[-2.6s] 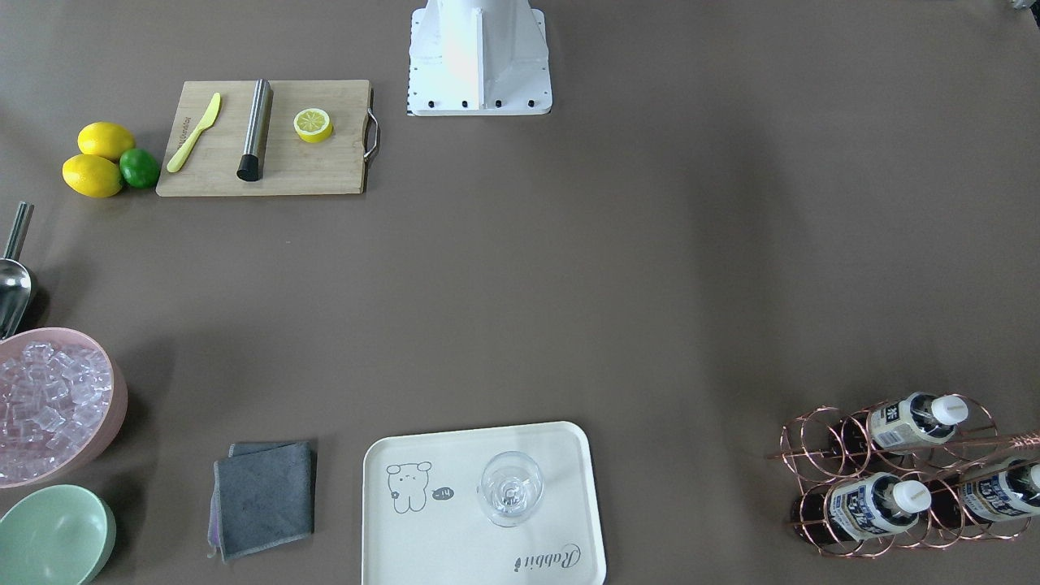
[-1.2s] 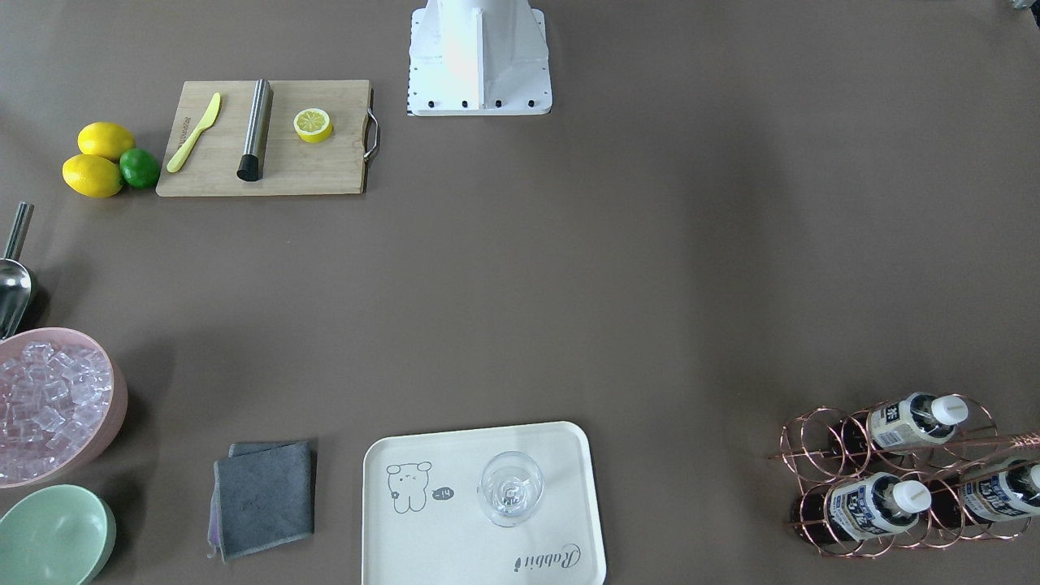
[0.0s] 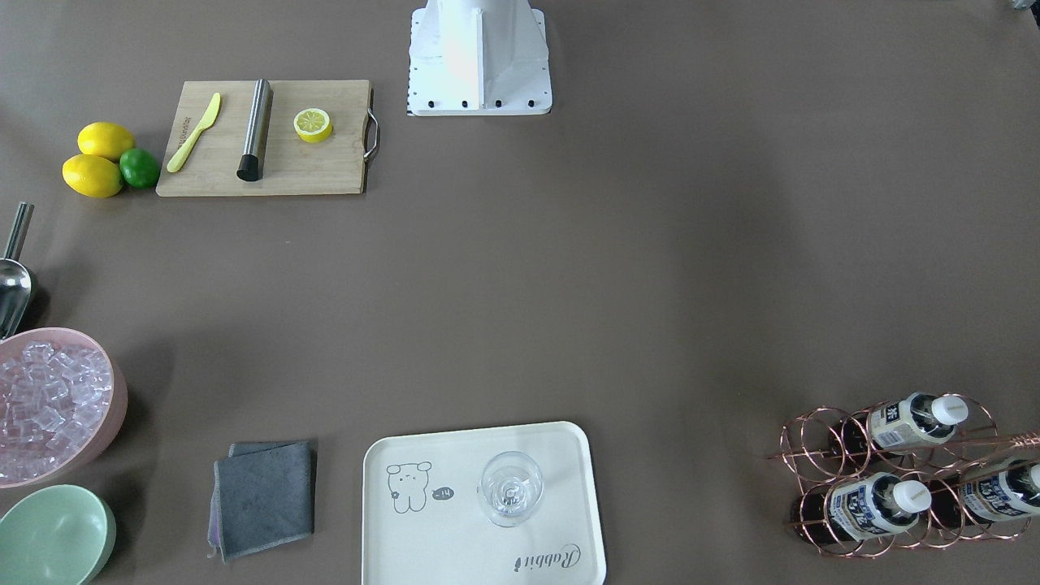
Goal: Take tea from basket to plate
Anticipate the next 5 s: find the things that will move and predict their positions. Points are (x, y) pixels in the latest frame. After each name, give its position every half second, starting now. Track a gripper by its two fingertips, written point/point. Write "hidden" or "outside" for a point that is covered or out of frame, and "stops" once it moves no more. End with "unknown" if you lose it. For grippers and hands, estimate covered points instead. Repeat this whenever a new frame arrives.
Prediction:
copper wire basket: (904, 476) (904, 476) (904, 476) (904, 476) (904, 476) (908, 471) (919, 460) (930, 448) (903, 347) (851, 231) (716, 231)
white-capped tea bottle: (858, 509) (858, 509) (858, 509) (858, 509) (858, 509) (867, 505) (887, 497) (908, 490) (877, 394) (816, 282) (673, 274)
white-capped tea bottle: (897, 426) (897, 426) (897, 426) (897, 426) (897, 426) (904, 420) (920, 407) (937, 393) (904, 297) (843, 187) (709, 191)
white-capped tea bottle: (991, 494) (991, 494) (991, 494) (991, 494) (991, 494) (997, 489) (1012, 477) (1026, 465) (1000, 355) (946, 229) (803, 232)
robot's left gripper: outside outside outside outside outside outside/(1035, 399) outside/(1036, 426) outside outside (996, 143)/(974, 128) (758, 135)/(745, 120)

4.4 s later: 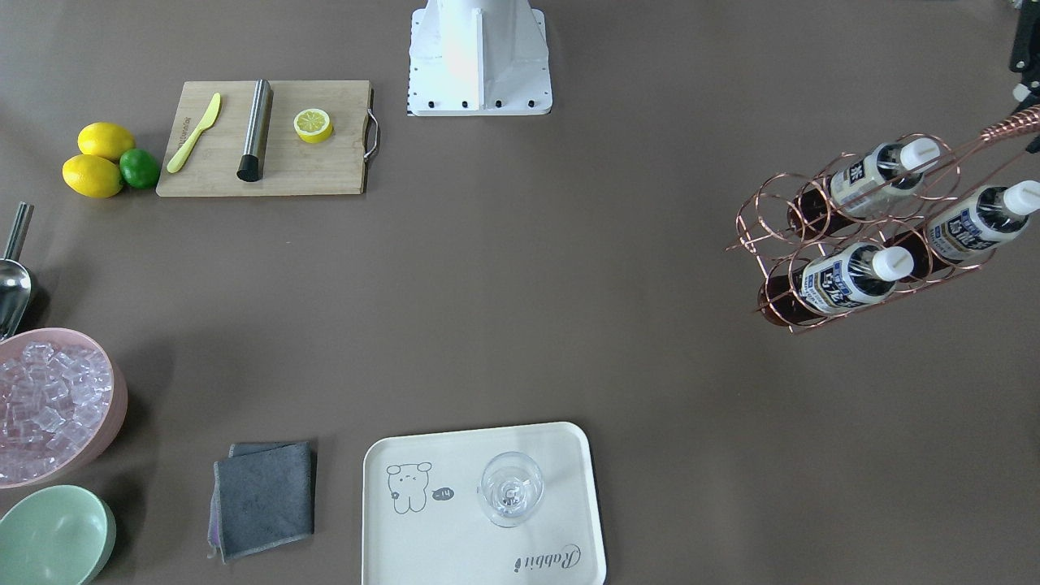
copper wire basket: (868, 231) (733, 231) (598, 232) (528, 223) (506, 206) (483, 189) stops
white-capped tea bottle: (834, 283) (691, 275) (549, 267) (474, 251) (447, 230) (421, 209) stops
white-capped tea bottle: (860, 187) (726, 190) (592, 194) (525, 186) (505, 171) (485, 156) (478, 156) stops
white-capped tea bottle: (964, 229) (821, 232) (678, 235) (601, 230) (572, 219) (543, 209) stops
robot's left gripper: (1026, 150)/(1004, 135) (785, 133)/(771, 118) (609, 131)/(600, 116) (513, 119)/(509, 104) (480, 125)/(479, 110) (479, 126)/(478, 111) (481, 130)/(479, 116) stops
robot's right gripper: outside outside outside outside outside outside outside outside outside (27, 283)/outside (172, 275)/(112, 237)

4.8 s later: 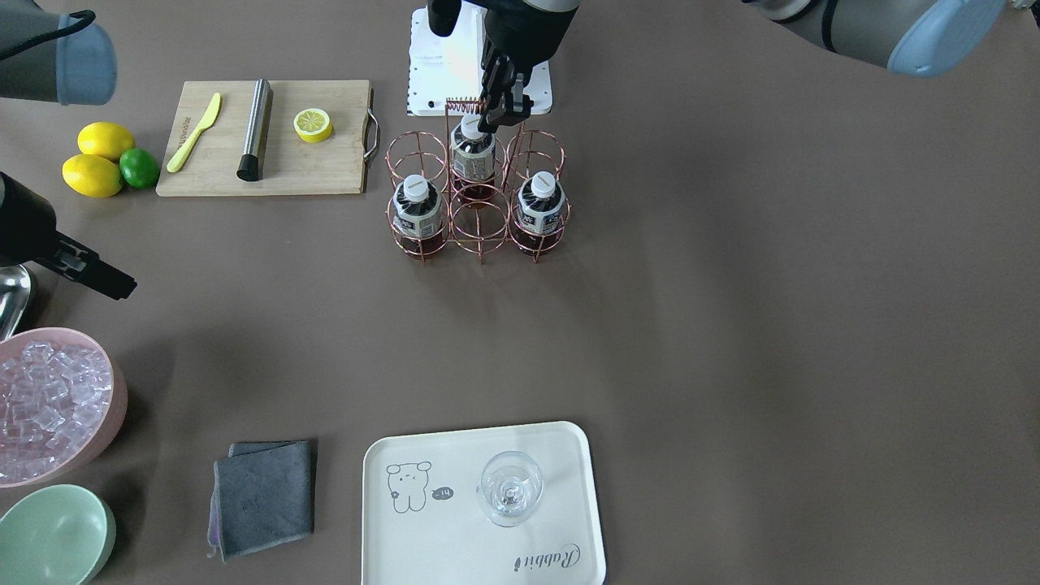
copper wire basket: (476, 192) (476, 192) (476, 192) (476, 192) (476, 192) (476, 192) (476, 192) (476, 194) (476, 195) (475, 195) (497, 198)
white-capped tea bottle: (418, 216) (418, 216) (418, 216) (418, 216) (418, 216) (418, 216) (414, 215) (405, 211) (399, 232) (402, 349) (405, 437)
white-capped tea bottle: (540, 213) (539, 212) (538, 212) (538, 211) (538, 211) (538, 211) (538, 211) (537, 210) (536, 210) (536, 211) (561, 213)
robot's right gripper: (127, 289)/(64, 253) (264, 243)/(207, 202) (364, 200)/(307, 162) (416, 185)/(361, 152) (418, 199)/(365, 167) (431, 204)/(385, 175) (431, 196)/(402, 178) (405, 188)/(385, 175) (385, 174)/(363, 162) (401, 298)/(372, 288) (408, 431)/(378, 426)

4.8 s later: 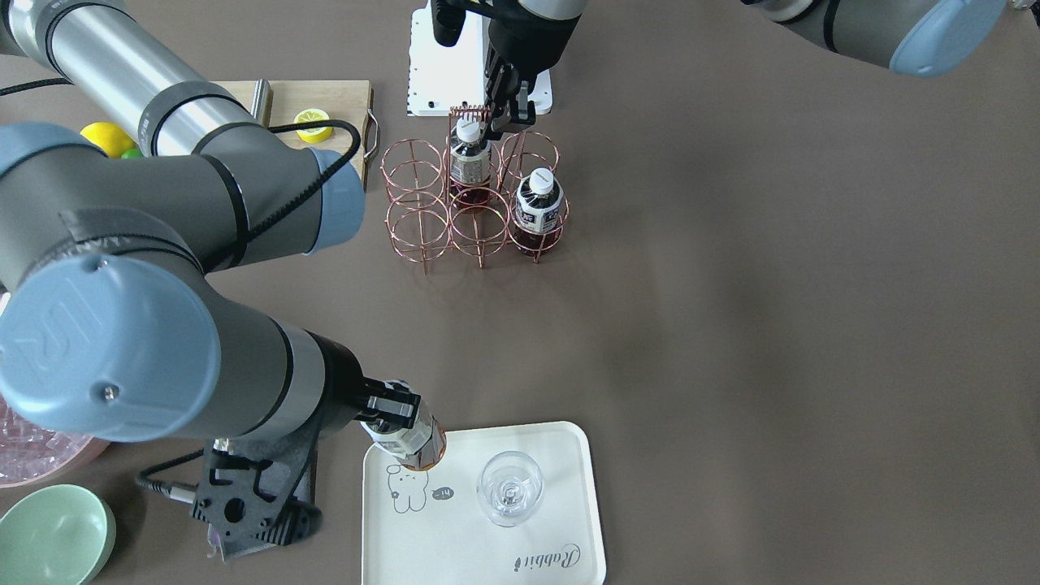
copper wire basket: (474, 195) (545, 206) (615, 217) (696, 253) (802, 344) (909, 435) (925, 449) (898, 426) (901, 429) (906, 434) (912, 443)
white-capped tea bottle: (405, 429) (405, 455) (405, 481) (404, 498) stops
white-capped tea bottle: (470, 161) (539, 169) (609, 177) (691, 208) (801, 292) (912, 376) (928, 399) (900, 389) (906, 393) (912, 398) (916, 405)
white-capped tea bottle: (536, 211) (614, 218) (692, 225) (780, 258) (888, 352) (997, 446) (1011, 474) (980, 467) (986, 470) (992, 474) (999, 481)
robot's left gripper: (489, 144)/(487, 129) (512, 140)/(509, 125) (594, 112)/(586, 97) (869, 160)/(852, 146) outside/(1035, 198) outside outside outside outside stops
robot's right gripper: (402, 402)/(373, 394) (413, 462)/(382, 461) (409, 467)/(375, 469) (425, 457)/(340, 466) (258, 390)/(168, 401) outside outside outside outside outside outside

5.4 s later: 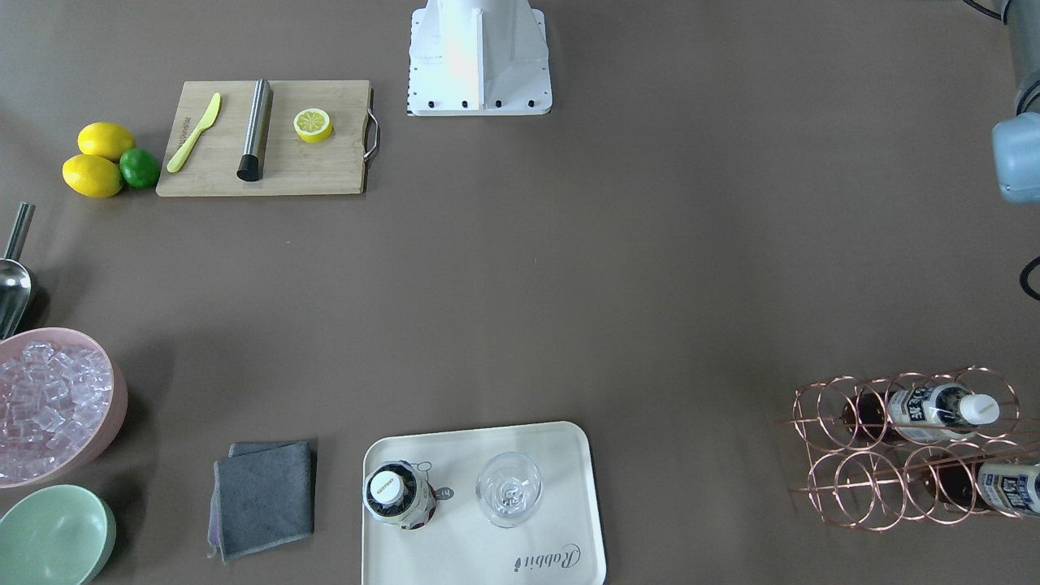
copper wire basket: (916, 450) (916, 459) (916, 468) (916, 476) (907, 467) (898, 458) (890, 450) stops
white-capped tea bottle: (920, 411) (919, 419) (918, 428) (916, 435) (906, 427) (895, 419) (886, 411) stops
white-capped tea bottle: (1004, 486) (1005, 494) (1006, 502) (1007, 510) (995, 496) (984, 482) (973, 470) stops

